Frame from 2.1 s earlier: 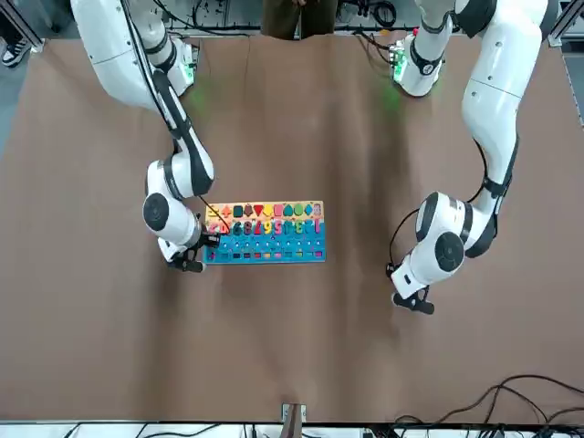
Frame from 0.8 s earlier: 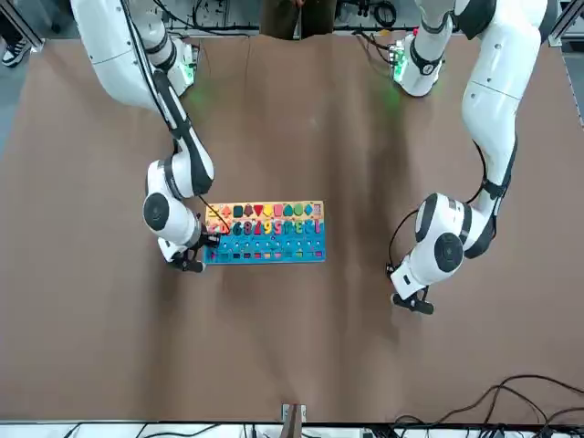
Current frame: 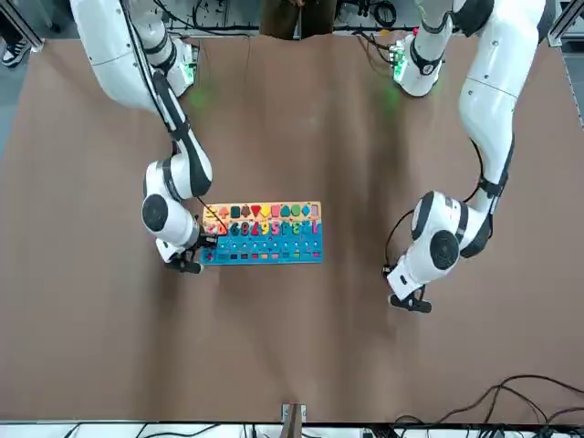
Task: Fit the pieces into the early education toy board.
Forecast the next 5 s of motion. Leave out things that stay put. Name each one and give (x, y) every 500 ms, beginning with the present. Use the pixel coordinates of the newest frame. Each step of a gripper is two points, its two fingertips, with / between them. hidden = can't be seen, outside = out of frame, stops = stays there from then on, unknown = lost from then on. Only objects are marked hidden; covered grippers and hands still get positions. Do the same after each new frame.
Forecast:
left gripper: (216, 245)/(203, 245) (214, 246)/(199, 246) (207, 245)/(191, 244) (200, 244)/(182, 241) (159, 217)/(136, 215) (111, 184)/(81, 182) (63, 151)/(26, 149) (63, 150)/(26, 148) (60, 151)/(22, 148) stops
right gripper: (385, 274)/(393, 276) (360, 259)/(368, 261) (344, 246)/(352, 248) (328, 233)/(336, 234) (320, 223)/(328, 225) (314, 215)/(322, 217) (308, 207)/(316, 208) stops

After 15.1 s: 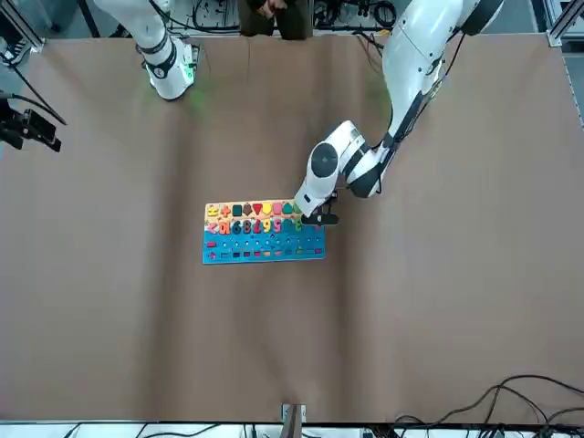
right gripper: (310, 206)/(318, 207) (310, 206)/(318, 207) (311, 207)/(319, 207) (311, 207)/(319, 208) (311, 207)/(319, 208) (311, 207)/(319, 208) (311, 207)/(320, 208) (311, 208)/(321, 209) (309, 208)/(322, 209) (308, 208)/(324, 209) (314, 211)/(331, 212)

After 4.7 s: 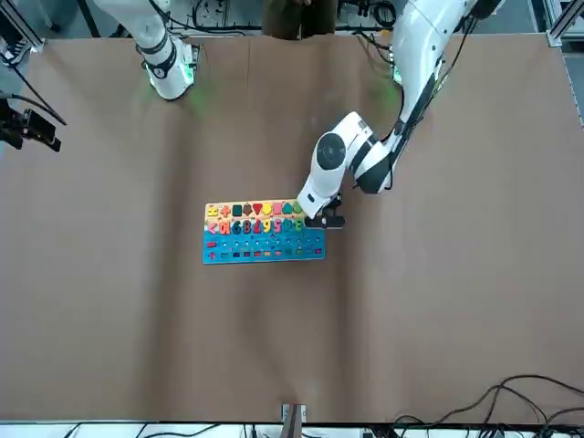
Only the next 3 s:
left gripper: (59, 151)/(21, 149) (59, 151)/(21, 149) (57, 154)/(18, 151) (55, 156)/(16, 153) (53, 156)/(15, 153) (51, 156)/(12, 153) (49, 156)/(9, 153)
right gripper: (309, 208)/(325, 209) (318, 214)/(335, 214) (359, 220)/(381, 220) (410, 208)/(441, 209) (476, 170)/(521, 173) (511, 168)/(554, 167) (511, 158)/(554, 157)

